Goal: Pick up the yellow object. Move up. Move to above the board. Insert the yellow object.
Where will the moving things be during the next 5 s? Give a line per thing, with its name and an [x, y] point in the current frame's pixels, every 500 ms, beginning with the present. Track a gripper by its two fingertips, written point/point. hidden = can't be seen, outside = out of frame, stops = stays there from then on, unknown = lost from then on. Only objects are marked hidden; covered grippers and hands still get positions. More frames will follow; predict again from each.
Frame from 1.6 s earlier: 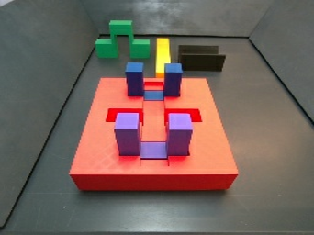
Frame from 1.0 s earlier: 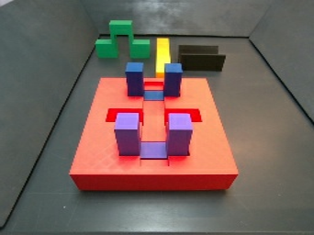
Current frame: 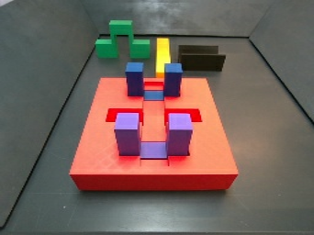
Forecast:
gripper: outside [182, 2]/[150, 2] [178, 27]/[148, 28] [178, 44]/[149, 45] [178, 50]/[149, 51] [176, 56]/[148, 57] [175, 59]/[148, 60] [169, 60]/[152, 60] [168, 59]/[155, 59] stops

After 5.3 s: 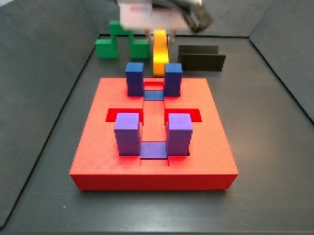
yellow bar: [160, 50] [161, 8] hidden hidden hidden hidden [172, 56] [158, 67] [154, 81] [154, 94] [154, 109]
gripper: [167, 50]/[154, 50] [167, 13]/[153, 13] outside outside outside outside [192, 31]/[166, 30] [162, 73]/[138, 72] [168, 81]/[145, 80] [165, 89]/[143, 88] [164, 109]/[143, 107]

